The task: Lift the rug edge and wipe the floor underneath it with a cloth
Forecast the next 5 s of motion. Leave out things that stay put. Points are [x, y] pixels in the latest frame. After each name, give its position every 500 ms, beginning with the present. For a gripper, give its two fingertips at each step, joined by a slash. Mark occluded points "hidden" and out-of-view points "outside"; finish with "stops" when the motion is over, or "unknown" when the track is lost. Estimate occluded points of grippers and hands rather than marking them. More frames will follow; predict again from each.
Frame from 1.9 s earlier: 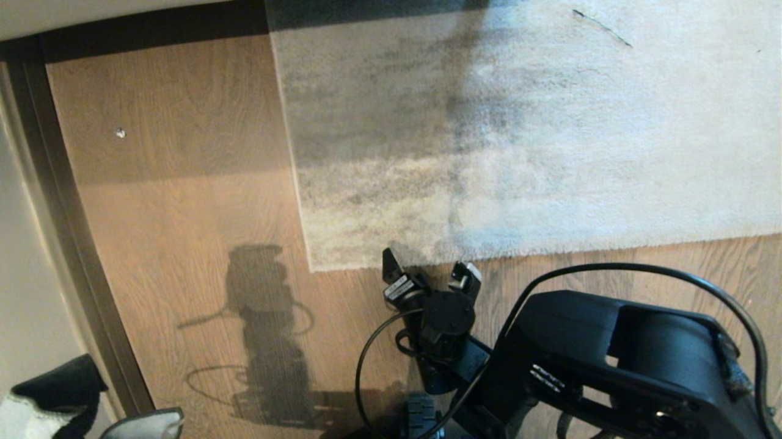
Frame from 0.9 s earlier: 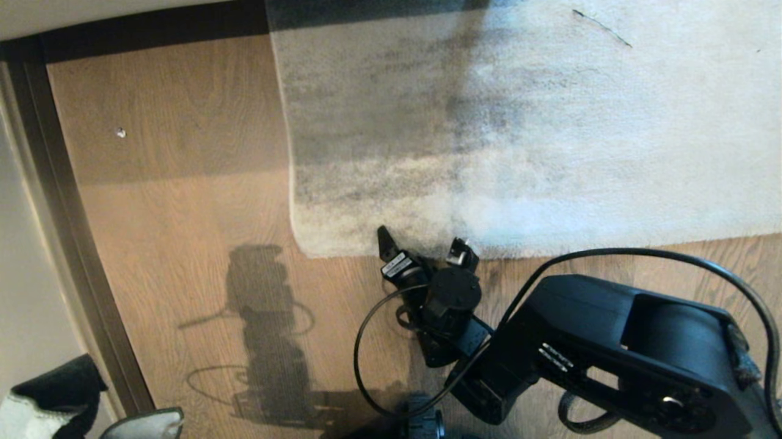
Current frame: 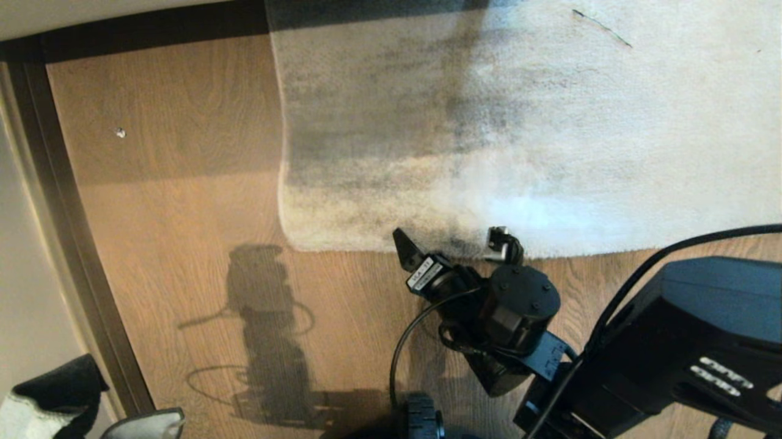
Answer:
grey and beige rug: [527, 124] [530, 124] [530, 124] [530, 124] [530, 124] [530, 124] [531, 124] [537, 119] [538, 118] stops
robot's right gripper: [399, 225]/[439, 248] [433, 235]/[473, 257] [390, 254]/[428, 277] [365, 263]/[403, 283] [360, 269]/[400, 285] [371, 262]/[410, 278] [388, 232]/[424, 250] [407, 202]/[443, 225] [438, 172]/[477, 199] [463, 205]/[505, 228] [497, 202]/[537, 228]

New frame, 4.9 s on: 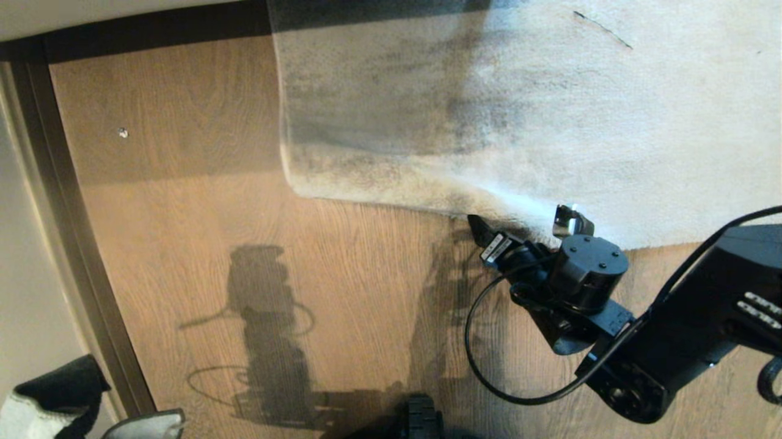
grey and beige rug: [540, 116] [551, 112] [554, 107] [556, 105] [549, 109] [543, 112] [536, 116] [534, 117] stops
robot's right gripper: [495, 206]/[536, 230] [483, 163]/[514, 197] [435, 152]/[466, 187] [421, 122]/[451, 162] [400, 112]/[431, 156] [367, 129]/[402, 169] [356, 146]/[392, 182] [341, 156]/[379, 190] [341, 169]/[366, 190] [352, 177]/[358, 182] [354, 187]/[360, 192]

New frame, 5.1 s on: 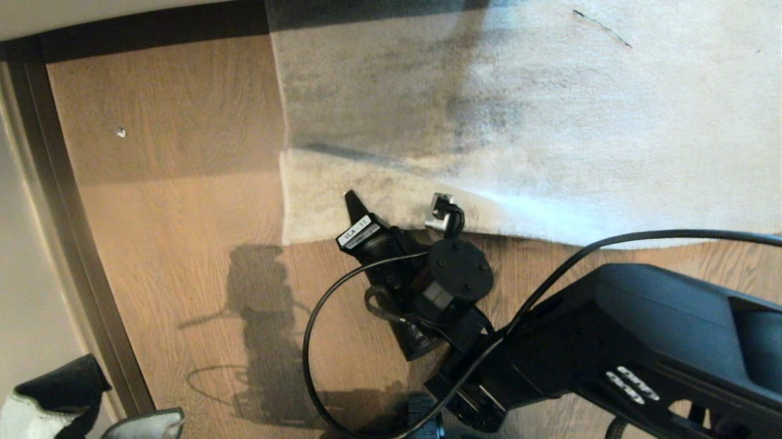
grey and beige rug: [530, 119] [531, 121] [541, 120] [553, 118] [562, 117] stops
robot's right gripper: [355, 188]/[361, 193] [374, 186]/[378, 192] [407, 174]/[409, 182] [445, 150]/[445, 159] [468, 144]/[467, 154] [473, 145]/[473, 154] [479, 141]/[479, 150] [485, 140]/[484, 148] [479, 148]/[479, 156] stops

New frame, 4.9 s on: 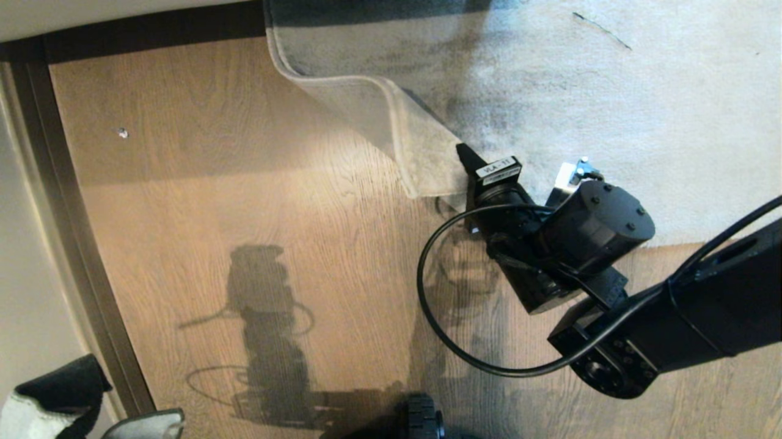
grey and white cloth: [73, 415] [76, 411] [77, 363] [136, 300] [257, 287] [323, 271] [361, 256] [354, 223] [321, 186] [322, 193] [361, 241]
robot's left gripper: outside outside [30, 391]/[37, 393] [140, 267]/[146, 270] [261, 284]/[265, 287] [327, 276]/[331, 279] [371, 264]/[375, 266] [361, 220]/[364, 220] [311, 170]/[315, 171] [302, 200]/[306, 200] [364, 259]/[369, 260]
robot's right gripper: [478, 152]/[477, 160] [478, 151]/[478, 159] [477, 150]/[477, 158] [480, 139]/[480, 147] [478, 126]/[478, 134] [473, 115]/[473, 123] [472, 113]/[471, 122] [470, 114]/[470, 123] [463, 116]/[463, 125] stops

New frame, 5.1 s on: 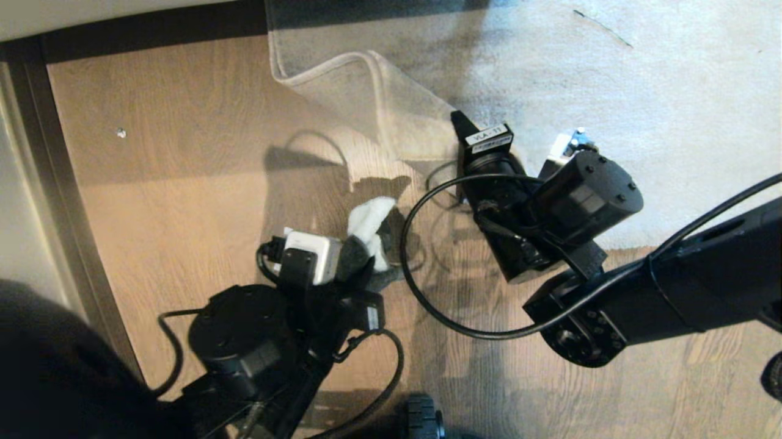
grey and white cloth: [367, 248] [382, 218] [320, 191] [312, 241] [385, 273] [386, 221] [316, 210] [325, 261] [356, 278] [369, 245] [304, 211]
robot's left gripper: [372, 258]/[377, 259] [379, 216]/[384, 216] [304, 191]/[309, 190] [311, 258]/[316, 259] [406, 290]/[411, 292] [383, 219]/[388, 219] [298, 203]/[302, 203] [314, 273]/[319, 274] [394, 294]/[399, 295] [381, 249]/[386, 249] [282, 204]/[286, 203]

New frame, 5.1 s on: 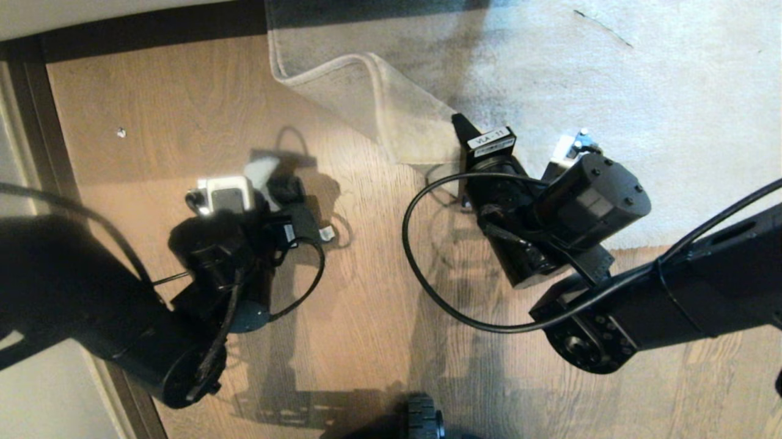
grey and white cloth: [281, 201] [296, 261] [351, 259] [354, 234] [282, 204] [289, 242] [375, 261] [400, 248] [347, 212] [260, 208] [178, 217]
robot's left gripper: [267, 206]/[272, 206] [294, 285]/[299, 286] [362, 271]/[367, 271] [346, 238]/[350, 237] [248, 191]/[252, 190] [265, 246]/[269, 245] [382, 277]/[387, 277] [397, 251]/[401, 250] [343, 218]/[347, 217] [254, 181]/[259, 180] [148, 234]/[155, 233]
robot's right gripper: [465, 114]/[465, 123] [462, 115]/[462, 124] [459, 121]/[459, 129] [464, 121]/[464, 130] [463, 122]/[463, 130] [470, 123]/[469, 131] [478, 120]/[478, 128] [504, 99]/[501, 109] [511, 92]/[508, 102] [510, 97]/[507, 107] [507, 111]/[504, 121]

